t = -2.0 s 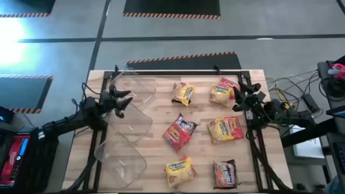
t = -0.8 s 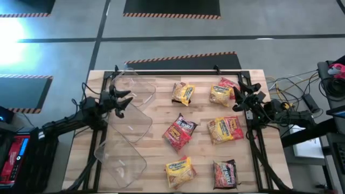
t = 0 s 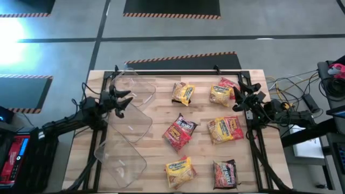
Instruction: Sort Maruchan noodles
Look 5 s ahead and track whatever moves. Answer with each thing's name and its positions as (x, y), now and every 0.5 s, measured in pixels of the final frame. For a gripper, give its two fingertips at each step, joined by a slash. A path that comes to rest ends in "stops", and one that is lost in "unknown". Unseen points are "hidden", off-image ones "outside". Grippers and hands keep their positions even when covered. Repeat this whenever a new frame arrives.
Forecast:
robot's left gripper: (132, 92)/(133, 97) (132, 92)/(133, 97) (132, 92)/(133, 97) (132, 92)/(133, 97) (132, 92)/(133, 97) (130, 90)/(132, 95) (124, 84)/(127, 89) (129, 88)/(131, 93) (127, 85)/(129, 89) (123, 82)/(124, 85) (125, 78)/(128, 82)

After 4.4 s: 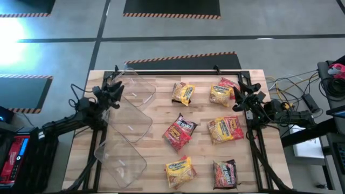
robot's left gripper: (123, 82)/(125, 85) (124, 79)/(126, 83) (134, 76)/(138, 80) (150, 80)/(153, 85) (160, 86)/(163, 90) (167, 88)/(170, 92) (169, 87)/(172, 92) stops
robot's right gripper: (229, 88)/(233, 83) (229, 88)/(233, 83) (229, 88)/(233, 83) (229, 88)/(233, 83) (229, 88)/(233, 83) (231, 87)/(234, 83) (233, 83)/(236, 80) (224, 82)/(228, 78) (220, 82)/(226, 79) (214, 87)/(219, 83) (209, 93)/(213, 91)

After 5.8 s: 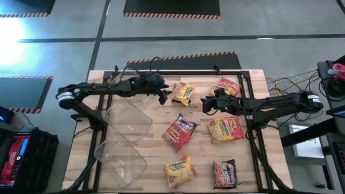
robot's left gripper: (170, 87)/(172, 92) (173, 88)/(176, 92) (175, 89)/(178, 92) (172, 86)/(175, 89) (173, 88)/(176, 90) (174, 91)/(178, 93) (174, 90)/(178, 93) (174, 89)/(177, 91) (174, 90)/(177, 93) (174, 89)/(179, 92) (177, 89)/(182, 92)

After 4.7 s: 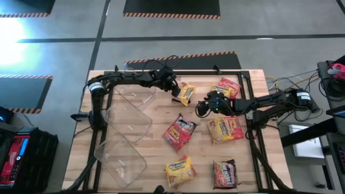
robot's right gripper: (199, 102)/(203, 99) (199, 102)/(203, 99) (199, 102)/(203, 99) (199, 102)/(203, 99) (198, 101)/(203, 99) (199, 100)/(204, 97) (194, 100)/(199, 98) (197, 97)/(202, 96) (193, 95)/(197, 95) (189, 95)/(192, 95) (189, 94)/(192, 93)

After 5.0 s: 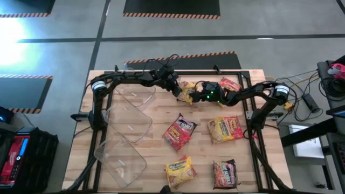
yellow Maruchan noodle packet: (187, 92) (187, 92) (188, 93) (188, 93) (188, 93) (188, 94) (188, 95) (191, 98) stops
robot's left gripper: (181, 90)/(182, 91) (181, 91)/(182, 92) (181, 90)/(182, 92) (180, 92)/(181, 96) (179, 92)/(180, 96) (179, 92)/(180, 96) (177, 91)/(178, 95) (179, 90)/(178, 95) (184, 92)/(183, 98) (187, 90)/(186, 96) (187, 91)/(186, 97)
robot's right gripper: (189, 94)/(192, 93) (190, 94)/(192, 93) (191, 93)/(193, 92) (192, 94)/(193, 93) (192, 94)/(193, 92) (191, 95)/(192, 93) (192, 93)/(193, 93) (196, 98)/(196, 97) (195, 99)/(195, 98) (194, 98)/(195, 96) (192, 94)/(192, 92)

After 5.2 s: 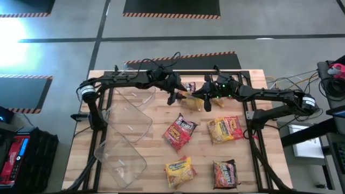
yellow Maruchan noodle packet: (218, 96) (218, 96) (218, 96) (218, 95) (217, 92) stops
robot's left gripper: (187, 92)/(186, 98) (187, 98)/(187, 103) (182, 99)/(184, 104) (182, 99)/(184, 102) (180, 98)/(183, 101) (179, 95)/(183, 97) (182, 96)/(186, 97) (183, 97)/(187, 97) (183, 98)/(185, 98) (182, 100)/(183, 102) (184, 103)/(185, 106)
robot's right gripper: (192, 95)/(192, 94) (198, 98)/(199, 96) (201, 101)/(203, 99) (199, 104)/(202, 102) (196, 104)/(198, 102) (195, 104)/(197, 102) (195, 104)/(197, 102) (195, 104)/(197, 101) (195, 103)/(197, 101) (200, 99)/(202, 96) (201, 107)/(201, 102)

